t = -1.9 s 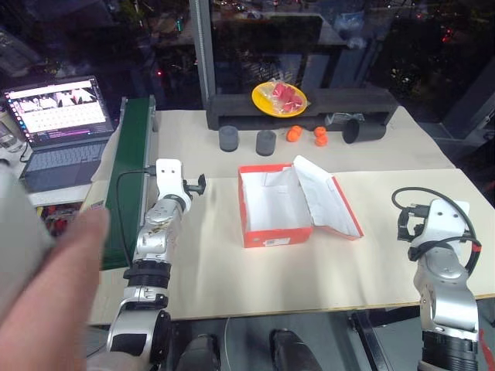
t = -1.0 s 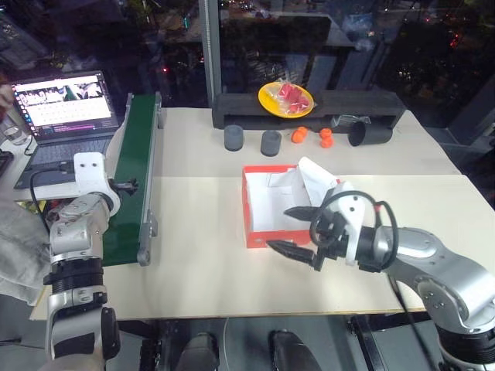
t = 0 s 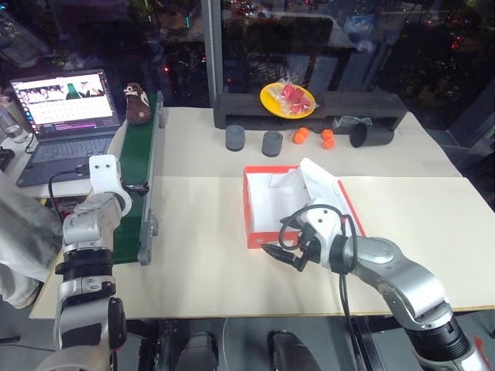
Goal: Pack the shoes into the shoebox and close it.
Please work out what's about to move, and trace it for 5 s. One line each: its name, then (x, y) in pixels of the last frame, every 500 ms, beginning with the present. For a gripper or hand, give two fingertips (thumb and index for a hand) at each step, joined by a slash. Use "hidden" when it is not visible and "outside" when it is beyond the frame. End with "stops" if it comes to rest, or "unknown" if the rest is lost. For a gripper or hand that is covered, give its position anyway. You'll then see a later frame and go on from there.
brown shoe with pink laces: (138, 105) (134, 122) (129, 143) (126, 164) (127, 174) (140, 175) (197, 160) (254, 144) (273, 157) (286, 181) (299, 205)
left gripper: (104, 181)/(147, 182) (100, 178)/(143, 179) (97, 171)/(140, 173) (98, 174)/(141, 177) (104, 176)/(135, 179) (121, 174)/(141, 177) (181, 161)/(196, 165) (240, 148)/(250, 152) (250, 155)/(260, 160) (246, 171)/(257, 178) (243, 186)/(254, 195)
right gripper: (261, 246)/(279, 221) (261, 241)/(281, 218) (260, 238)/(282, 217) (262, 237)/(282, 215) (264, 236)/(284, 214) (266, 227)/(285, 207) (265, 190)/(281, 177) (264, 153)/(276, 146) (270, 160)/(278, 153) (282, 182)/(286, 171) (295, 203)/(294, 189)

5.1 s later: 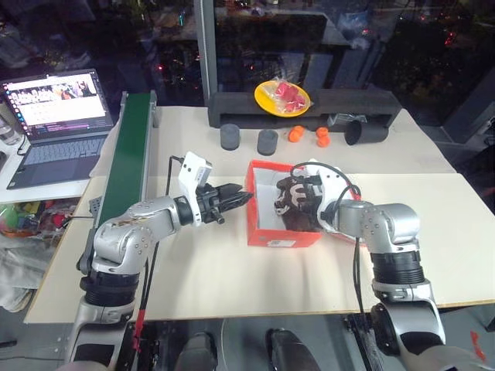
brown shoe with pink laces: hidden hidden hidden (71, 91) (139, 92) (137, 109) (134, 128) (129, 150) (134, 147) (174, 128) (249, 140)
left gripper: (243, 186)/(254, 195) (183, 150)/(197, 152) (110, 155)/(140, 157) (103, 171)/(139, 173) (103, 170)/(145, 172) (105, 171)/(147, 172) (105, 171)/(147, 172) (106, 173)/(146, 175) (120, 162)/(153, 164) (163, 142)/(190, 148) (237, 152)/(259, 164)
right gripper: (292, 202)/(292, 188) (287, 181)/(299, 162) (232, 213)/(245, 188) (239, 235)/(252, 208) (242, 236)/(256, 208) (243, 239)/(259, 209) (243, 240)/(260, 209) (244, 239)/(261, 209) (243, 225)/(261, 198) (245, 187)/(263, 167) (255, 139)/(265, 133)
human hand on the left: outside outside outside (71, 77)/(88, 91) (142, 76)/(152, 88) outside outside outside outside outside outside

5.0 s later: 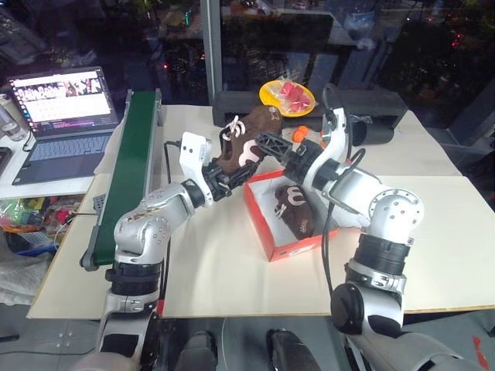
brown shoe with pink laces: (295, 211) (295, 211) (295, 211) (293, 211) (293, 209) (295, 207) (299, 206) (295, 206) (294, 206) (291, 205) (291, 201)
brown shoe with pink laces: (249, 140) (256, 140) (292, 134) (288, 199) (279, 216) stops
red shoebox with hinged lid: (302, 209) (302, 209) (302, 209) (300, 209) (300, 209) (302, 209) (309, 210) (305, 210) (303, 209) (299, 208) (303, 198)
white VR controller: hidden hidden hidden hidden hidden hidden hidden hidden hidden (54, 215) (49, 198)
left gripper: (237, 152)/(259, 164) (244, 151)/(266, 164) (233, 180)/(255, 199) (234, 196)/(251, 220) (241, 200)/(256, 226) (243, 200)/(259, 226) (247, 202)/(261, 230) (245, 201)/(259, 231) (245, 196)/(258, 228) (246, 189)/(259, 222) (244, 189)/(257, 221)
right gripper: (255, 139)/(265, 133) (258, 143)/(268, 137) (293, 148)/(299, 133) (293, 189)/(297, 179) (279, 206)/(282, 195) (275, 211)/(275, 190) (330, 179)/(336, 172) (339, 218)/(346, 217) (346, 237)/(353, 242) (347, 230)/(353, 228) (360, 195)/(366, 192)
human hand on the left: outside outside outside outside outside outside outside outside outside (152, 232)/(8, 218) (155, 225)/(4, 202)

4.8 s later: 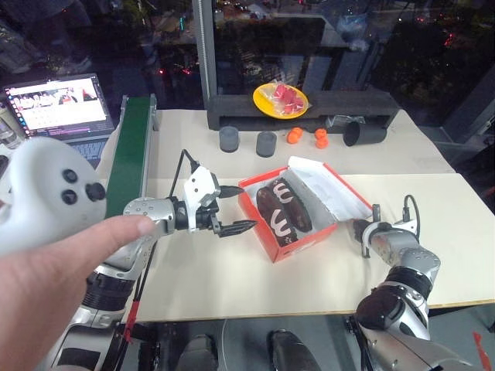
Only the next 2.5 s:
red shoebox with hinged lid: (301, 207) (306, 183) (287, 208) (288, 209) (292, 210) (292, 210)
white VR controller: (49, 198) hidden hidden hidden hidden (14, 179)
left gripper: (244, 189)/(258, 222) (244, 188)/(256, 220) (245, 187)/(258, 220) (242, 188)/(256, 219) (214, 168)/(238, 187) (171, 164)/(204, 169)
right gripper: (353, 222)/(359, 220) (369, 154)/(376, 150) (296, 196)/(302, 192) (290, 213)/(287, 193) (324, 187)/(322, 168) (371, 190)/(389, 179)
human hand on the left: (155, 225)/(4, 202) outside outside outside outside (106, 182)/(23, 193)

